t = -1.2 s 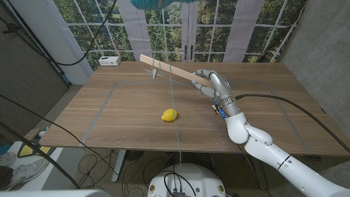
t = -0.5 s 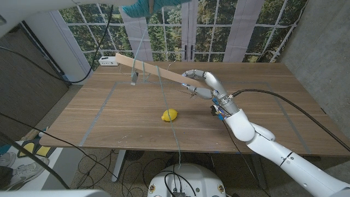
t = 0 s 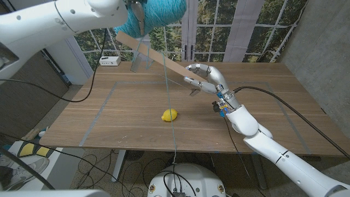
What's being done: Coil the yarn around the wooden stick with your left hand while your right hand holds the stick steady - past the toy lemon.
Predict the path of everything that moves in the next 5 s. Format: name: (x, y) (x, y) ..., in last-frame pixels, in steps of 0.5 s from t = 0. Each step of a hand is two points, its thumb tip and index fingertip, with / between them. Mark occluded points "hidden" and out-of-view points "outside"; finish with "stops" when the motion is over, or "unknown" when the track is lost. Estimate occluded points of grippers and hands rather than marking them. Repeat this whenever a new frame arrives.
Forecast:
teal yarn skein: (150, 15) (141, 32) (137, 48) (146, 63) (158, 74) (164, 77) (167, 76) (162, 72) (152, 70) (144, 76) (138, 83)
wooden hanger with metal clips: (163, 63) (179, 49) (193, 39) (201, 37) (200, 41) (201, 45) (200, 50) (196, 57) (194, 67) (196, 79) (197, 90)
left robot hand: (142, 34)/(138, 15) (135, 51)/(131, 31) (132, 66)/(130, 45) (138, 80)/(139, 59) (148, 90)/(152, 70) (152, 94)/(158, 73) (154, 94)/(160, 72) (150, 91)/(155, 68) (142, 88)/(145, 66) (135, 92)/(138, 72) (129, 98)/(134, 80)
right robot hand: (184, 78)/(186, 68) (196, 69)/(200, 61) (205, 62)/(210, 54) (211, 59)/(216, 53) (212, 59)/(217, 53) (214, 60)/(219, 55) (213, 62)/(219, 56) (211, 66)/(215, 59) (210, 73)/(212, 65) (209, 81)/(210, 74) (208, 90)/(208, 82)

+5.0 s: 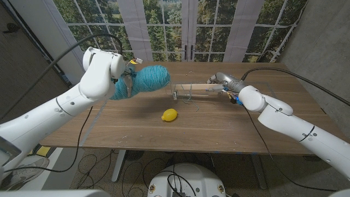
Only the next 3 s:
teal yarn skein: (138, 82) (140, 90) (140, 94) (140, 95) (142, 92) (142, 88) (142, 89)
wooden hanger with metal clips: (197, 90) (192, 96) (192, 99) stops
left robot hand: (129, 97)/(133, 79) (131, 104)/(136, 87) (131, 105)/(137, 89) (131, 104)/(137, 89) (139, 96)/(141, 80) (149, 89)/(146, 72) (157, 83)/(152, 68)
right robot hand: (208, 89)/(208, 82) (206, 96)/(205, 88) (203, 98)/(203, 88) (201, 100)/(201, 87) (199, 97)/(201, 83) (196, 83)/(200, 74) (197, 70)/(201, 63)

